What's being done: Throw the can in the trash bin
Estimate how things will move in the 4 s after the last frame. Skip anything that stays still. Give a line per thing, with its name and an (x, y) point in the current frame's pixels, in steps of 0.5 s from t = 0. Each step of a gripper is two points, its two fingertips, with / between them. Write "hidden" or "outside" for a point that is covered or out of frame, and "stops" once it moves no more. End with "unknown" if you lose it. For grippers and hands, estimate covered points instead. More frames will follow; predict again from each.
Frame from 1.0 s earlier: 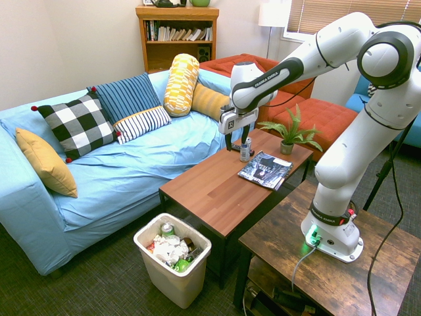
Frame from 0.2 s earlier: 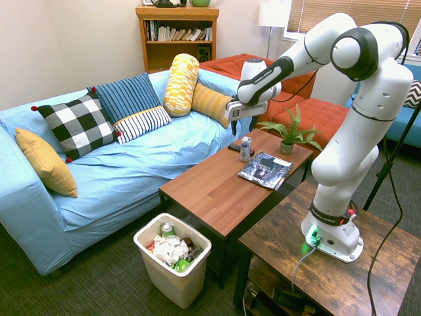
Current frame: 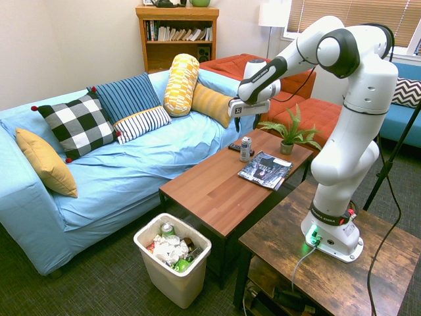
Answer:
silver drink can: (245, 149) (245, 149) (245, 149) (245, 149) (243, 147) (239, 143) (195, 131) (170, 172) (170, 202)
robot gripper: (238, 132)/(254, 129) (239, 135)/(256, 134) (238, 142)/(254, 141) (237, 148)/(253, 147) (236, 147)/(250, 146) (235, 143)/(244, 142) (190, 133)/(199, 129) (166, 175)/(174, 168) (164, 204)/(173, 196)

